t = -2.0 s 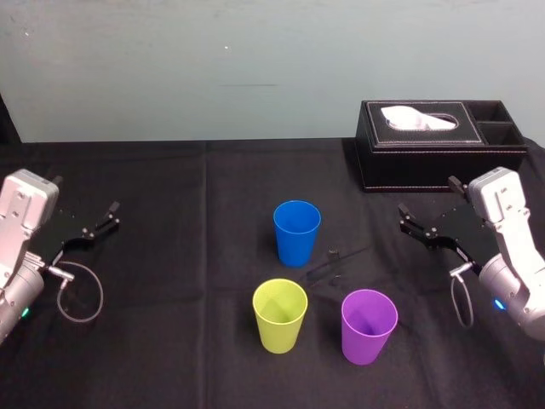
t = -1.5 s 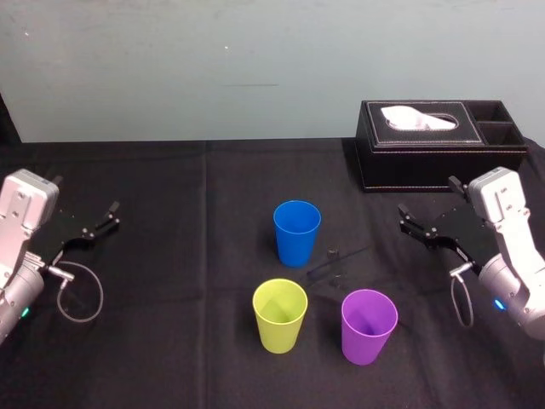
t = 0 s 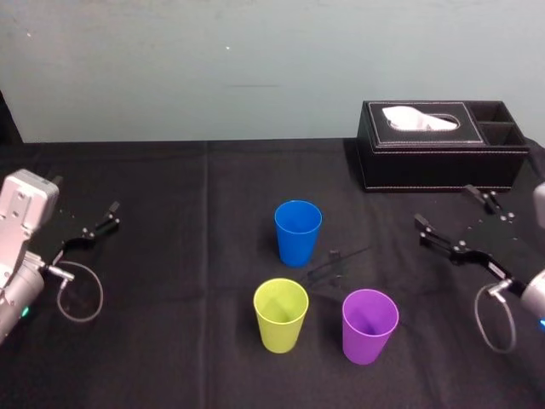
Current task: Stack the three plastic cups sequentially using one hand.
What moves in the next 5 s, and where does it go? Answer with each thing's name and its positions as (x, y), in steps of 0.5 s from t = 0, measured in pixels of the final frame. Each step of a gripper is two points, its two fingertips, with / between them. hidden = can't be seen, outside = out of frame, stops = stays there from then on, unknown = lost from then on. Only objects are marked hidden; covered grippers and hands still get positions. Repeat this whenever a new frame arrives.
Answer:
robot's right gripper: (416, 214)/(462, 188) (425, 258)/(468, 224) (415, 314)/(451, 270) (395, 351)/(427, 304) (381, 361)/(410, 314) (374, 361)/(402, 316) (367, 354)/(396, 311) (351, 346)/(381, 304) (338, 337)/(369, 296) (342, 332)/(366, 301) (343, 331)/(366, 301)

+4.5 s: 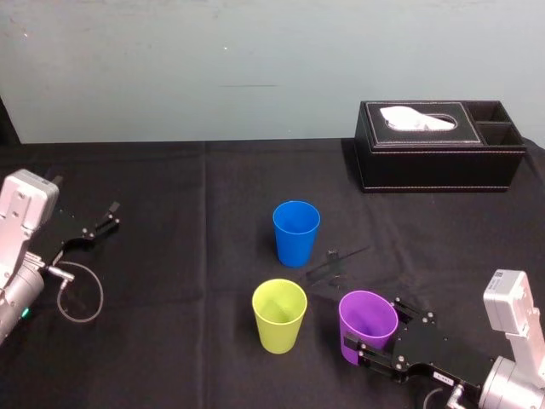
purple plastic cup: (367, 326) (368, 327) (366, 331) (382, 304) (368, 269) (347, 231) (325, 193) (312, 187) (304, 190) stops
robot's right gripper: (342, 332)/(366, 301) (343, 331)/(366, 301) (341, 334)/(365, 304) (357, 310)/(381, 279) (358, 255)/(385, 225) (326, 211)/(354, 185) (299, 192)/(327, 168) (288, 186)/(316, 164) (279, 188)/(306, 166) stops

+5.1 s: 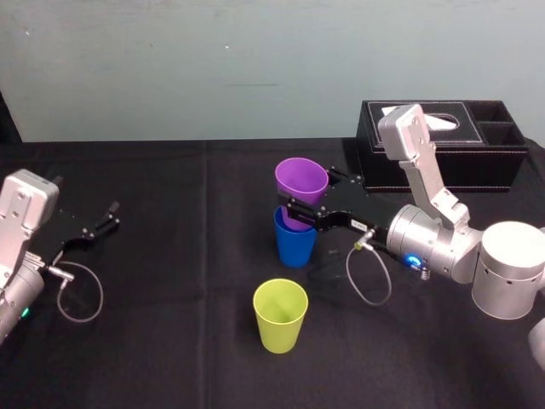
purple plastic cup: (301, 193) (300, 195) (297, 215) (297, 223) stops
robot's right gripper: (278, 191)/(304, 170) (276, 195)/(302, 175) (272, 199)/(307, 171) (272, 199)/(308, 170) (272, 199)/(308, 170) (272, 199)/(308, 170) (292, 232)/(323, 198) (303, 283)/(327, 240) (298, 327)/(319, 281) (288, 335)/(308, 289) (268, 335)/(289, 289)

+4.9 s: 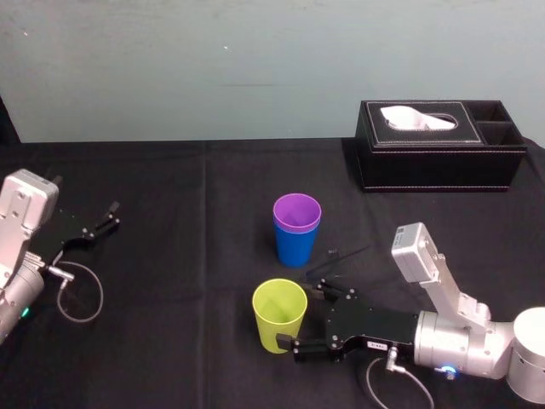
lime green plastic cup: (279, 314) (279, 314) (279, 314) (279, 314) (283, 301) (296, 270) (303, 219) (301, 188) (299, 180) stops
robot's right gripper: (273, 336)/(294, 290) (256, 332)/(277, 287) (259, 325)/(275, 291) (260, 324)/(276, 291) (262, 311)/(279, 277) (276, 280)/(295, 247) (282, 224)/(303, 195) (277, 189)/(301, 164) (278, 178)/(302, 156) stops

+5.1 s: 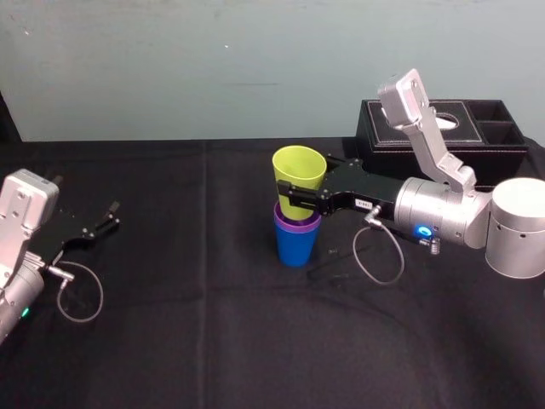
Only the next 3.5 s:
lime green plastic cup: (299, 181) (299, 183) (298, 186) (297, 213) (297, 220) stops
robot's right gripper: (276, 181)/(300, 160) (277, 183)/(301, 162) (276, 187)/(300, 166) (274, 189)/(303, 164) (273, 190)/(305, 163) (286, 196)/(319, 167) (346, 196)/(382, 171) (380, 212)/(418, 193)

